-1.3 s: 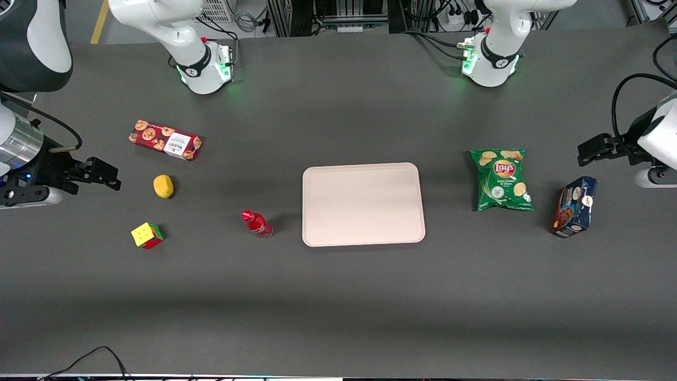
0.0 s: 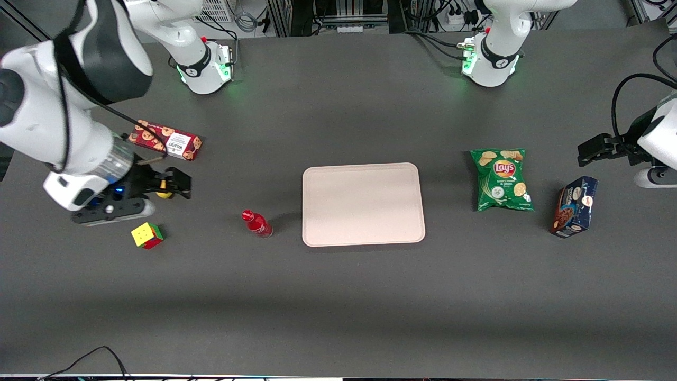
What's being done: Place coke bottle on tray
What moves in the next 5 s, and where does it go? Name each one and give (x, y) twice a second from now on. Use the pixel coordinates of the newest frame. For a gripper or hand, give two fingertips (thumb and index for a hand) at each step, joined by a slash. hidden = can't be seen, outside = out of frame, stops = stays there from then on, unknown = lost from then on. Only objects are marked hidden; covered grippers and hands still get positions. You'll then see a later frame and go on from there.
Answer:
red coke bottle: (257, 224) (257, 224) (257, 224) (257, 224) (257, 224) (256, 226) (246, 217) (247, 193) (270, 185) (299, 194) (321, 203)
gripper: (149, 202)/(188, 195) (213, 204)/(249, 199) (232, 213)/(264, 207) (233, 215)/(264, 209) (240, 217)/(259, 213) (245, 218)/(255, 216) (231, 210)/(242, 208) (224, 173)/(237, 171) (269, 158)/(281, 156) (302, 182)/(313, 182) (314, 194)/(325, 194)

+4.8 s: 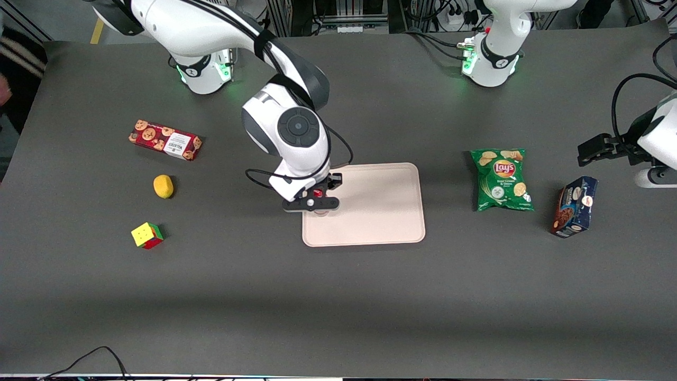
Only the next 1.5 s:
human hand: (10, 96)/(3, 104) (26, 47)/(19, 53) outside outside

